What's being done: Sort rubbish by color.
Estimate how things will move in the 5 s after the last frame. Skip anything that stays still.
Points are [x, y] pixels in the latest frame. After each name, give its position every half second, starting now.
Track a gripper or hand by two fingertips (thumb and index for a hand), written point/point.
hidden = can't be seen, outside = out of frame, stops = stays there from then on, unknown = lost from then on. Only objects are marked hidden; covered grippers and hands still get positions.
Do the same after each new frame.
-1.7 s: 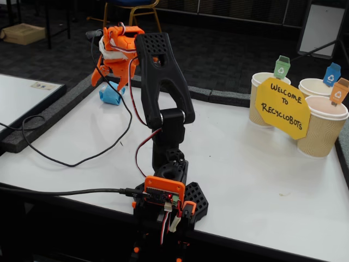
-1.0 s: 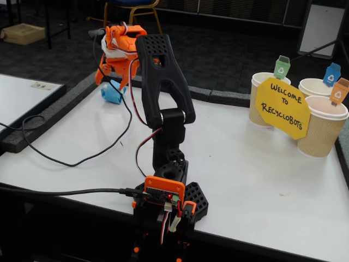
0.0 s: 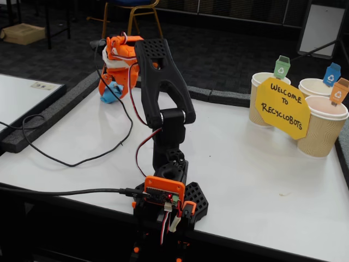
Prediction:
crumpled blue paper: [112, 93] [118, 88] [127, 81] [133, 75] [224, 22] [236, 33] [250, 42] [264, 49] [266, 51] [283, 48] [313, 56]
gripper: [123, 99]/[114, 97] [123, 99]/[121, 99] [130, 83]/[128, 82] [153, 93]/[151, 92] [206, 56]/[205, 54] [217, 40]/[217, 39] [257, 63]/[257, 61] [268, 65]/[269, 63] [259, 56]/[259, 54] [269, 57]/[270, 55] [304, 64]/[305, 63]

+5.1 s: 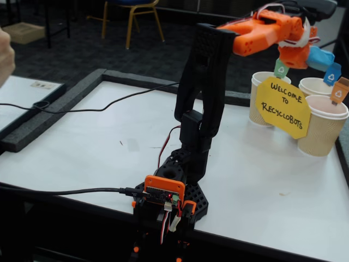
human hand: [2, 32]/[8, 38] [2, 26]/[8, 32] [2, 20]/[8, 26] outside outside outside outside outside outside outside outside
gripper: [308, 66]/[308, 65] [313, 68]/[313, 66] [316, 62]/[319, 55] [308, 68]/[308, 67] [255, 44]/[255, 43] [183, 51]/[183, 51] [142, 61]/[142, 61] [139, 65]/[139, 65] [199, 58]/[199, 58] [251, 77]/[251, 77] [248, 77]/[248, 77]

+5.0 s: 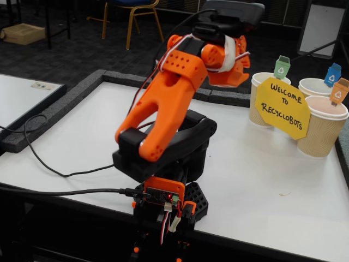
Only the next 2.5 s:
gripper: [248, 77]/[248, 77] [216, 73]/[216, 73] [205, 97]/[205, 97] [203, 126]/[203, 126] [199, 140]/[199, 140] [199, 140]/[199, 140]

